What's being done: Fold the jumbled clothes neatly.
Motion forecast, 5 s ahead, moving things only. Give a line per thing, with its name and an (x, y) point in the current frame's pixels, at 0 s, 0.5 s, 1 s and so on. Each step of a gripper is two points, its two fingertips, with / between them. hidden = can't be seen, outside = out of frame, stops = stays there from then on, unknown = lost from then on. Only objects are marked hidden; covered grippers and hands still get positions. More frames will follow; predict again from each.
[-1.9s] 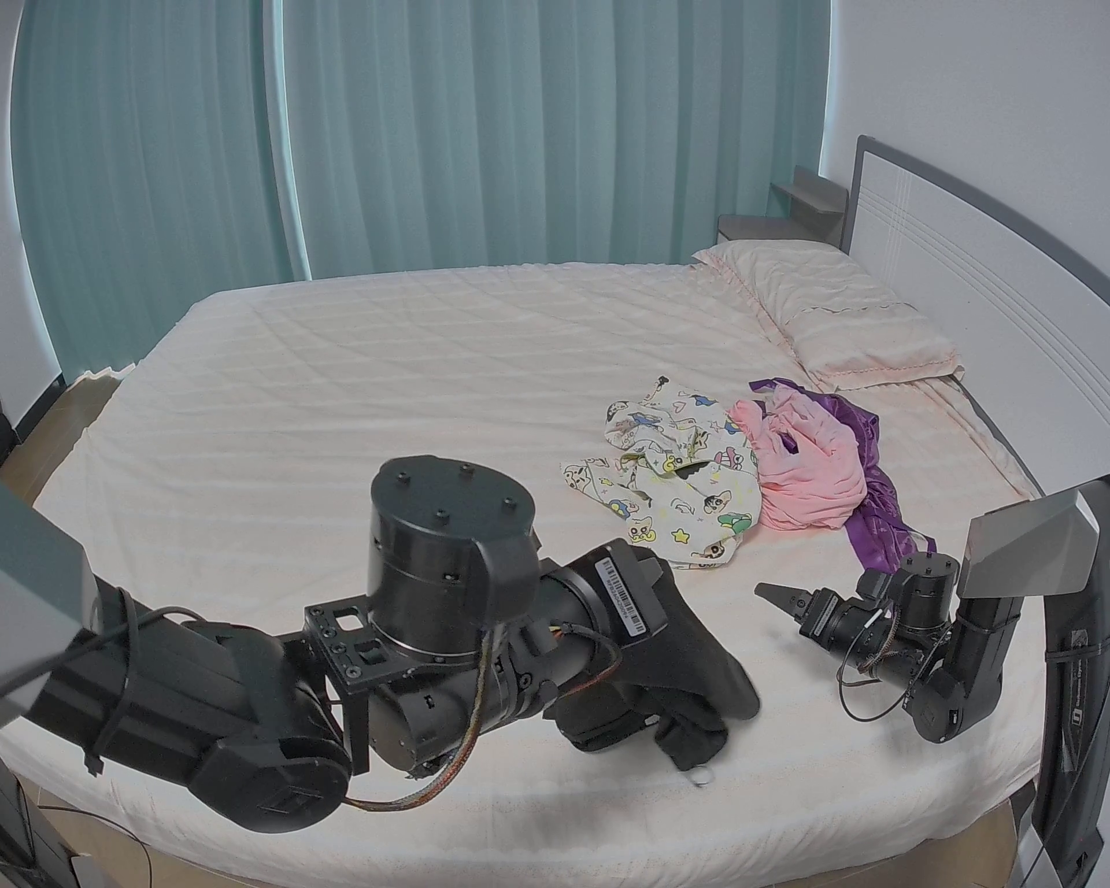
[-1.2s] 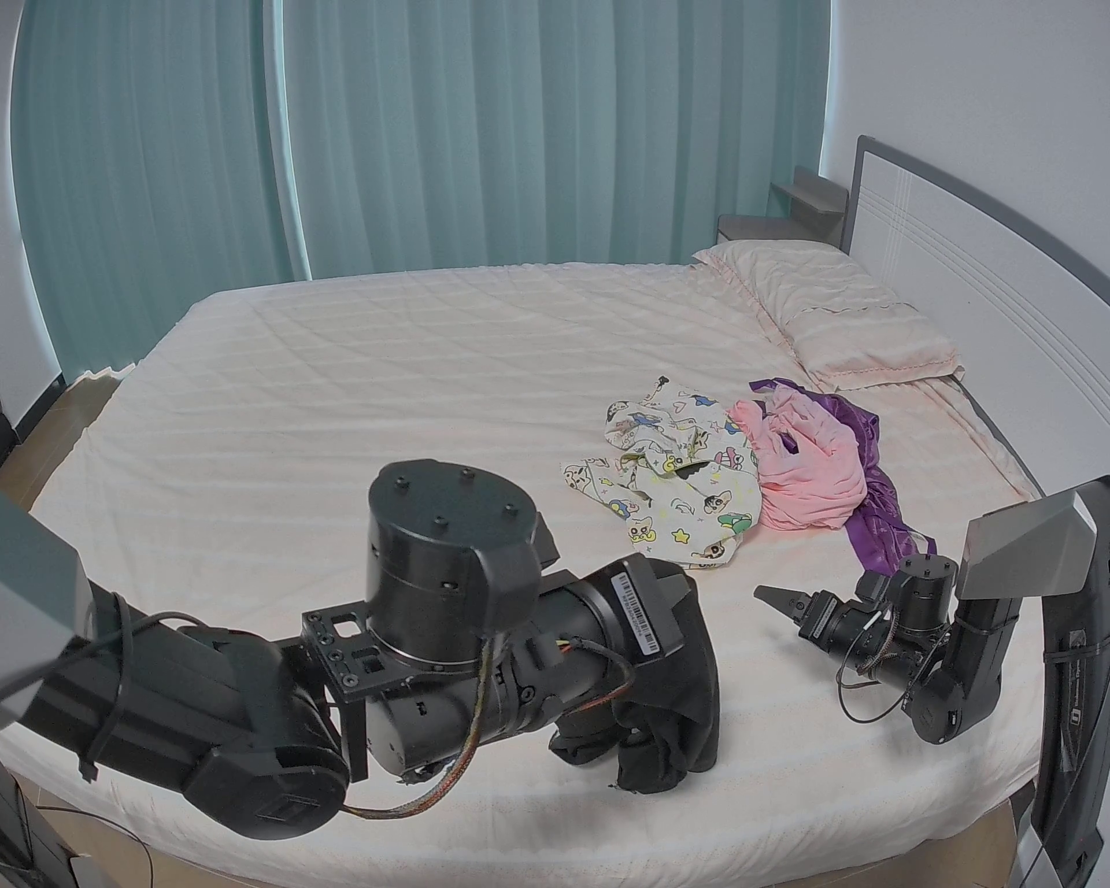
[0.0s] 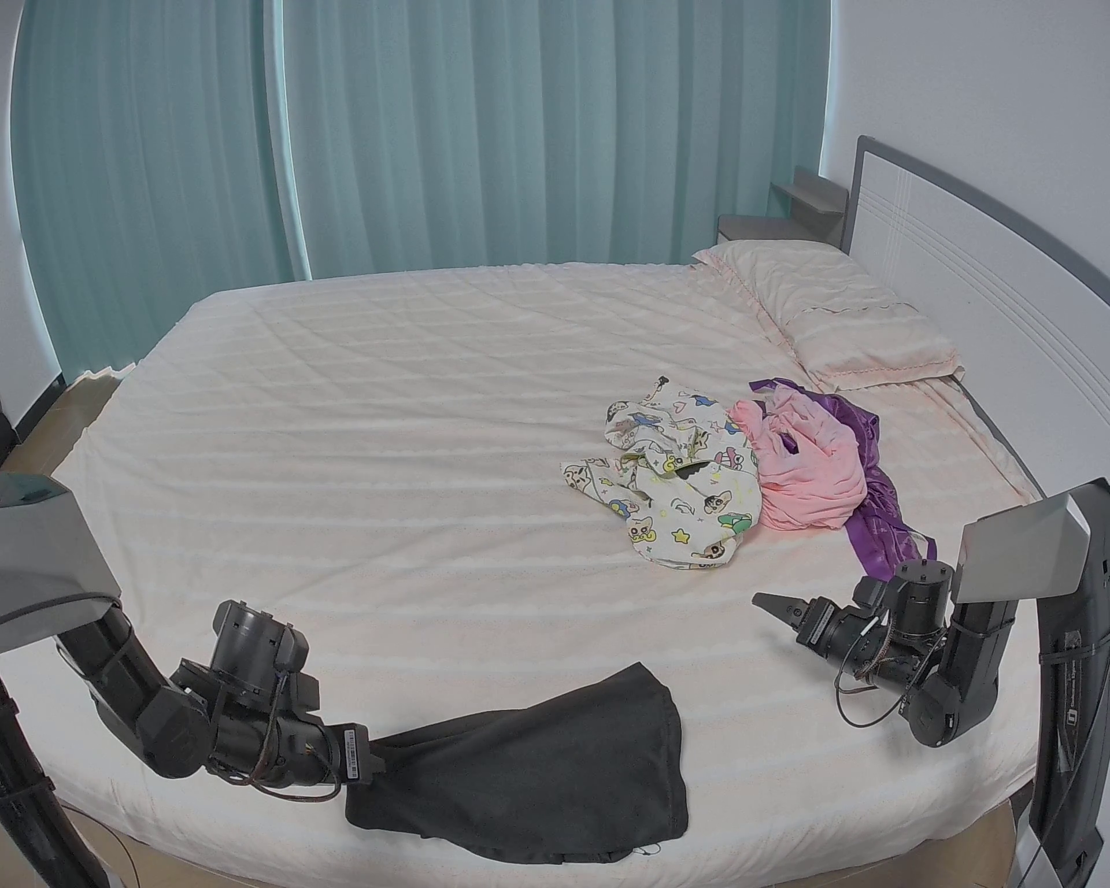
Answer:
black shorts: (543, 774) (543, 774) (543, 774) (539, 770) (534, 764) (531, 756) (525, 739) (524, 742) (521, 740) stops
robot's left gripper: (376, 766)/(382, 765) (345, 772)/(419, 753) (362, 755)/(426, 740) (395, 737)/(399, 735) (384, 709)/(388, 706) (376, 714)/(380, 711) (368, 702)/(372, 699) (346, 707)/(400, 659) (362, 708)/(424, 673) (390, 686)/(394, 683) (375, 677)/(379, 673)
robot's right gripper: (758, 596)/(796, 624) (737, 605)/(778, 631) (672, 642)/(720, 659) (637, 663)/(690, 680) (609, 668)/(664, 682) (643, 656)/(646, 657) (653, 622)/(657, 624) (639, 608)/(692, 632) (645, 617)/(696, 641) (639, 644)/(693, 665) (628, 691)/(686, 699)

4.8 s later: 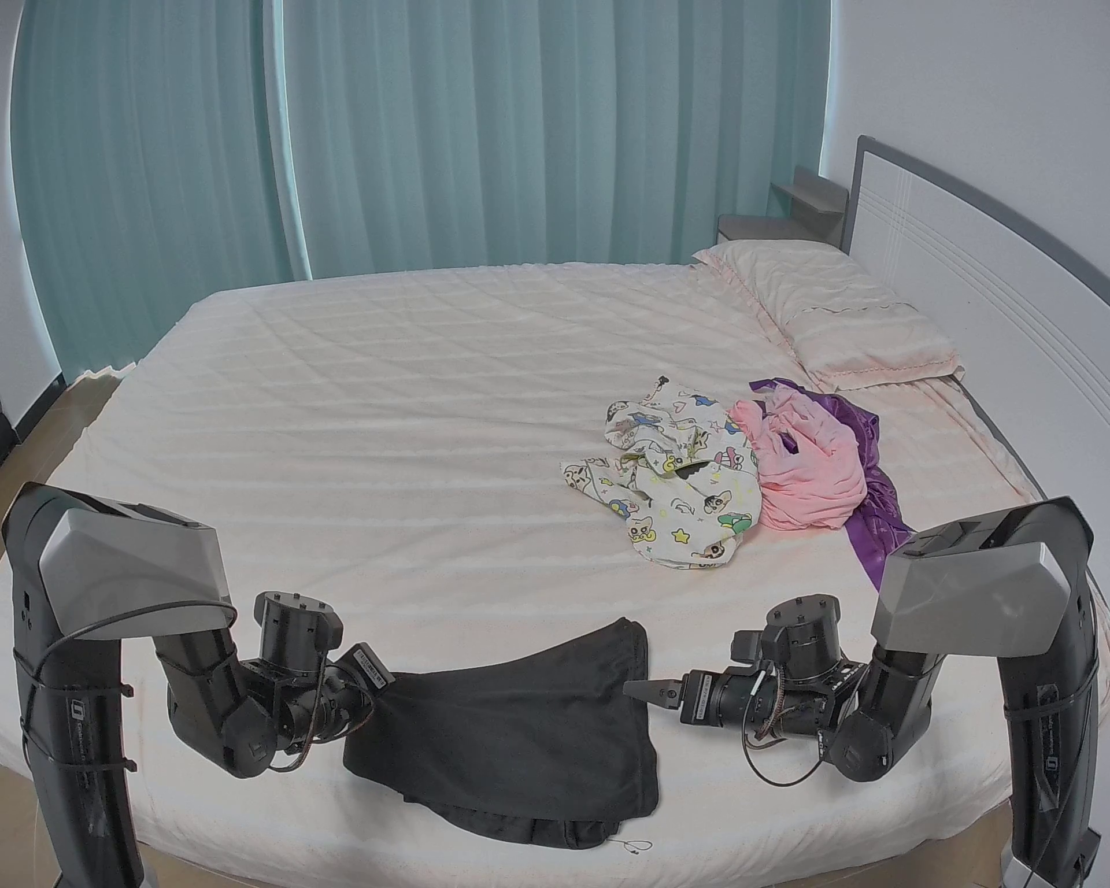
black shorts: (517, 737) (516, 737) (515, 737) (515, 737) (515, 708) (515, 701) (515, 704) (513, 709) (509, 714) stops
robot's left gripper: (377, 678)/(381, 675) (375, 678)/(379, 675) (355, 701)/(399, 663) (340, 715)/(394, 678) (339, 737)/(397, 720) (337, 733)/(401, 735) (366, 736)/(402, 743) (366, 770)/(370, 771) (344, 777)/(394, 786) (338, 778)/(396, 783) (313, 711)/(370, 697)
robot's right gripper: (629, 683)/(686, 692) (628, 695)/(686, 702) (629, 697)/(687, 705) (631, 701)/(689, 707) (632, 702)/(689, 709) (632, 703)/(689, 709) (631, 703)/(689, 709) (631, 704)/(689, 710) (604, 726)/(664, 724) (629, 761)/(632, 761) (642, 790)/(658, 786)

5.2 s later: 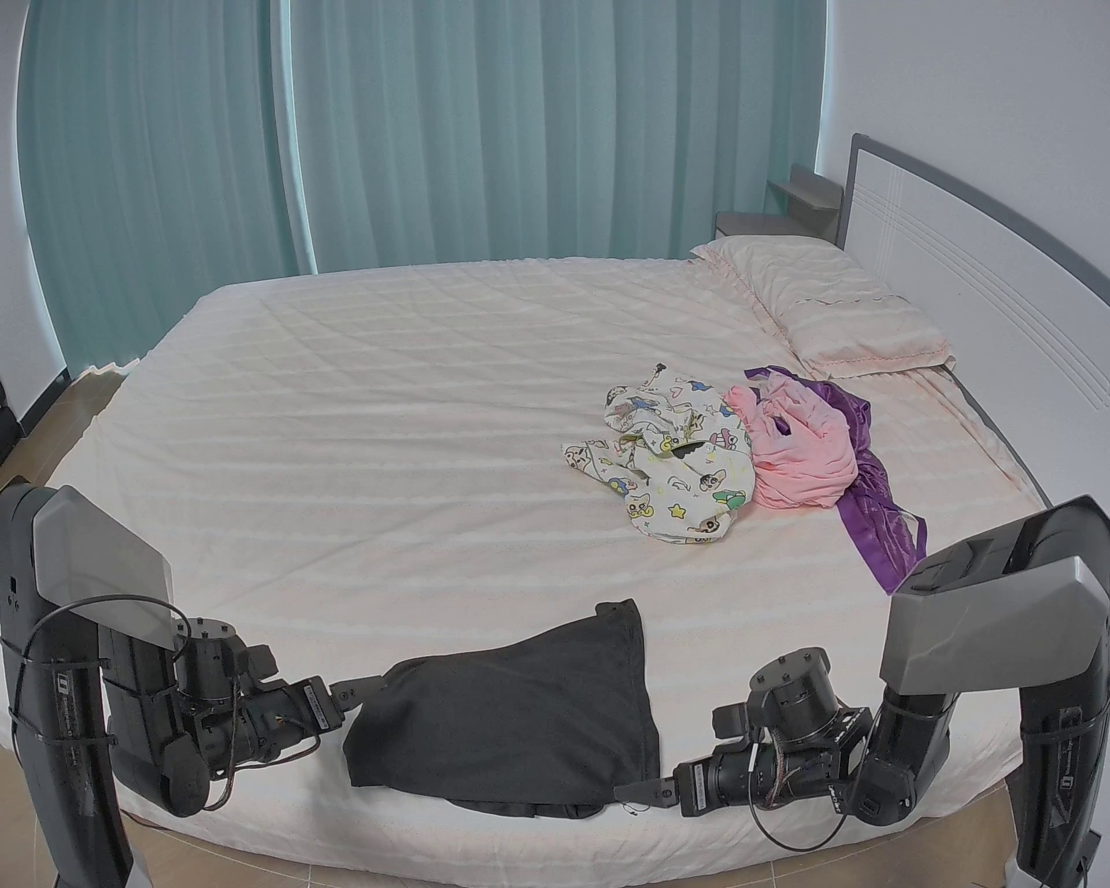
black shorts: (517, 718) (517, 718) (517, 718) (513, 717) (503, 711) (494, 706) stops
robot's left gripper: (324, 700)/(381, 681) (374, 665)/(438, 643) (386, 663)/(448, 631) (403, 670)/(407, 668) (379, 622)/(383, 619) (354, 647)/(384, 625) (299, 640)/(348, 595) (212, 612)/(256, 561) (136, 660)/(172, 625) (97, 747)/(148, 771) (43, 735)/(114, 767)
robot's right gripper: (620, 787)/(678, 772) (626, 722)/(687, 719) (625, 720)/(686, 718) (626, 721)/(687, 720) (626, 721)/(687, 720) (626, 722)/(687, 720) (666, 654)/(727, 660) (801, 572)/(858, 588) (962, 612)/(1004, 612) (1032, 719)/(1077, 695) (1045, 742)/(1109, 691)

